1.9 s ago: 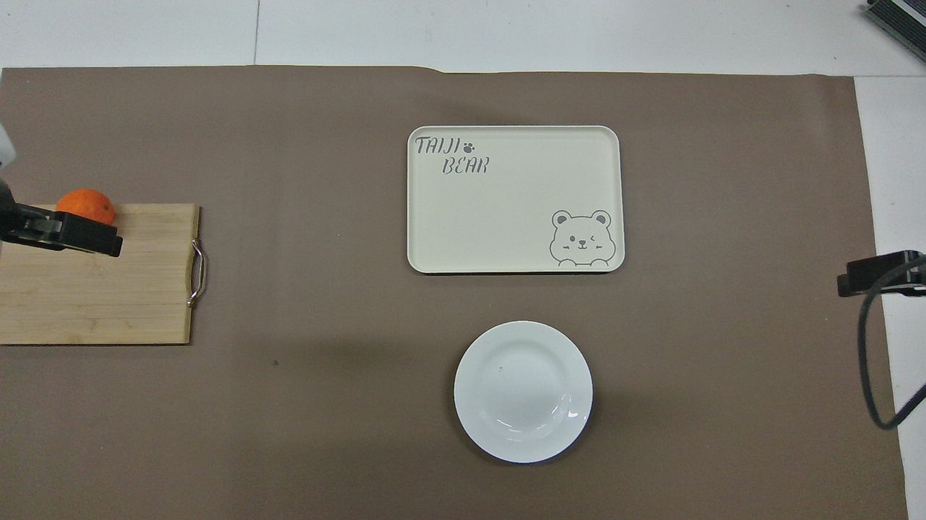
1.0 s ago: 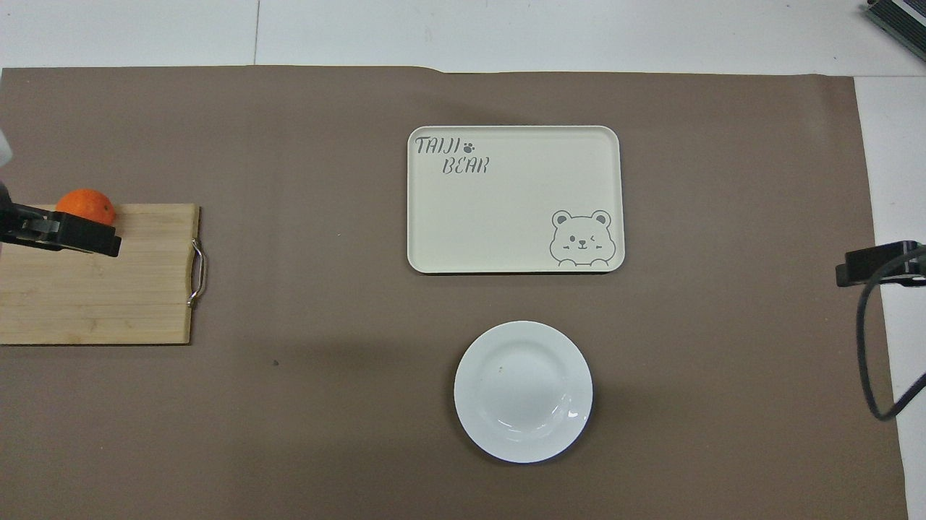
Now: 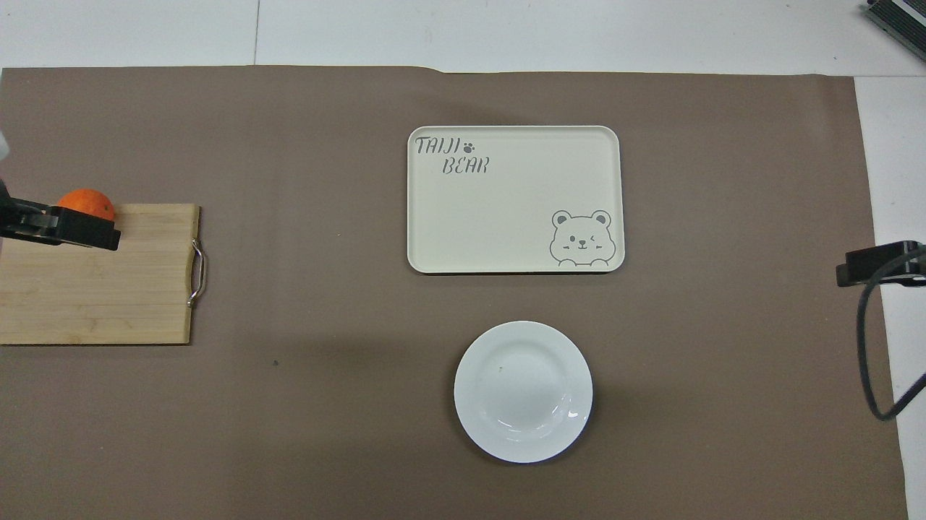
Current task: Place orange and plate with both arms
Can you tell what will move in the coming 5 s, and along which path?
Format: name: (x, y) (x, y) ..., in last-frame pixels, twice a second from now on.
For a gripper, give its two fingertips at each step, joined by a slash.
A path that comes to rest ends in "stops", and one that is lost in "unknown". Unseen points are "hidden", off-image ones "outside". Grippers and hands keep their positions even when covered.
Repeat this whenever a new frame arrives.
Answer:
orange: (85, 212) (85, 212) (85, 212) (85, 212) (85, 212) (85, 212) (85, 212) (84, 214) (135, 206) (270, 236) (382, 269)
robot's left gripper: (110, 237)/(28, 226) (109, 234)/(27, 224) (97, 194)/(21, 187) (108, 168)/(45, 166) (105, 178)/(49, 181) (98, 186)/(44, 192) (106, 199)/(53, 206) (109, 207)/(68, 213) (141, 199)/(97, 200) (303, 232)/(263, 218) (451, 301)/(411, 282)

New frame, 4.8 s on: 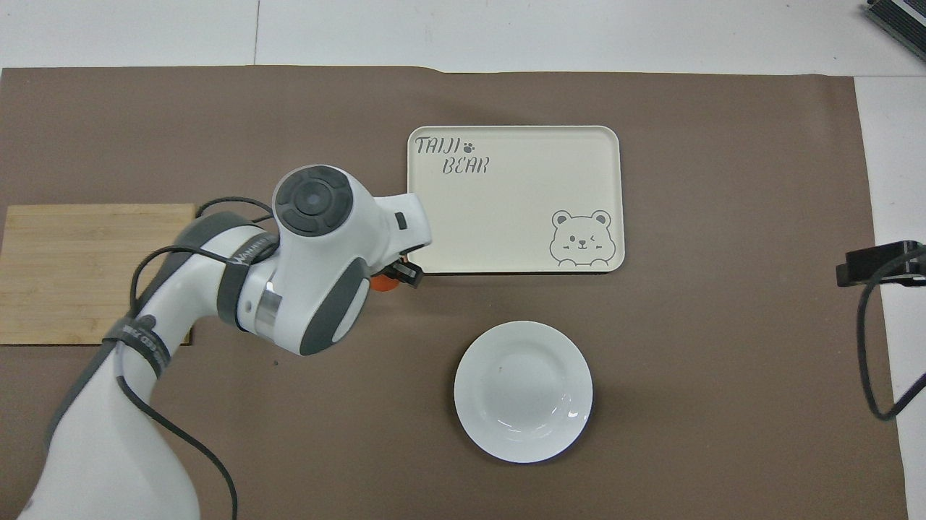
orange: (382, 269) hidden hidden hidden (524, 380) stops
robot's left gripper: (406, 274)/(367, 255) (523, 360)/(482, 342) (544, 391)/(502, 374) (531, 364)/(475, 347) (357, 260)/(298, 249) (214, 205)/(147, 191) (134, 213)/(56, 199) (122, 230)/(45, 218) (133, 245)/(57, 233) stops
robot's right gripper: outside/(845, 276) outside/(845, 276) outside/(845, 276) outside/(845, 276) outside/(849, 276) (917, 279)/(834, 281) (763, 291)/(701, 296) (654, 328)/(605, 332) (614, 358)/(572, 360) (604, 377)/(564, 377) (597, 398)/(559, 392)

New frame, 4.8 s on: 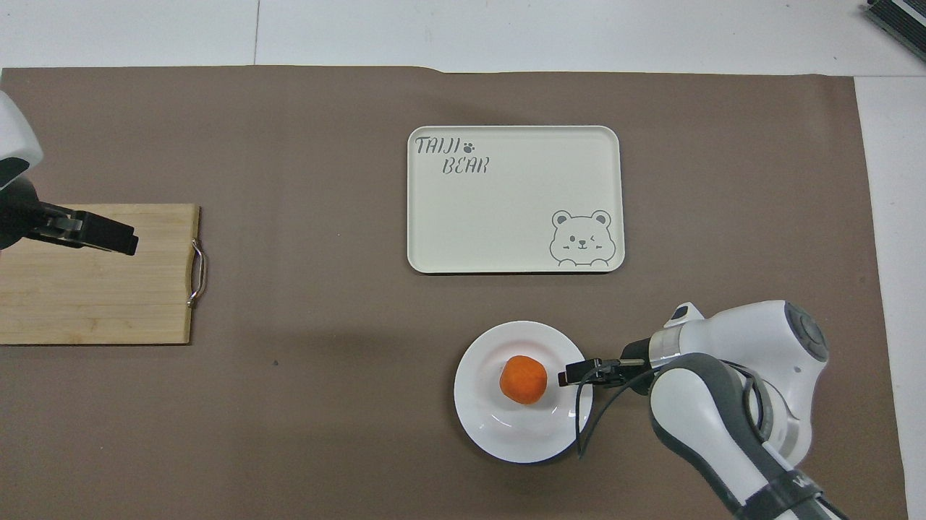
orange: (524, 380) (524, 380) (523, 380) (516, 374) (511, 356) (504, 336) (495, 344) (485, 264) (481, 224) (486, 163) (482, 185)
white round plate: (522, 391) (522, 391) (522, 391) (517, 387) (517, 370) (524, 357) (530, 340) (521, 266) (517, 234) (515, 179) (512, 194)
robot's right gripper: (599, 394)/(560, 389) (595, 401)/(558, 393) (576, 401)/(555, 396) (564, 398)/(560, 397) (562, 379)/(559, 379) (572, 364)/(569, 363) (581, 343)/(579, 342) (575, 283)/(572, 282) (565, 215)/(563, 213) (557, 204)/(555, 202) (558, 214)/(556, 212)

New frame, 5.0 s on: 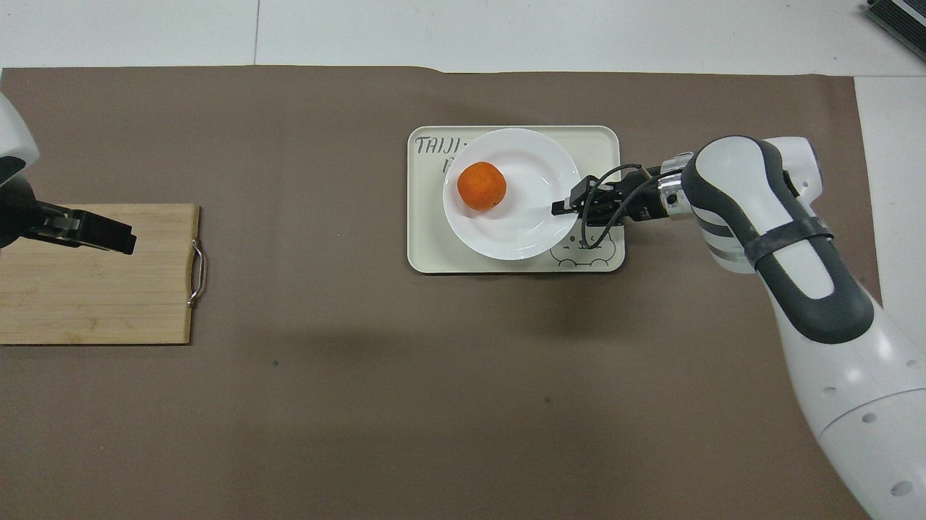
robot's right gripper: (558, 214)/(556, 212) (557, 216)/(555, 214) (565, 217)/(550, 204) (622, 210)/(586, 198) (734, 207)/(681, 205) (825, 222)/(762, 207) (919, 249)/(847, 229) outside/(864, 263) outside/(870, 278) outside/(851, 286) outside/(851, 279)

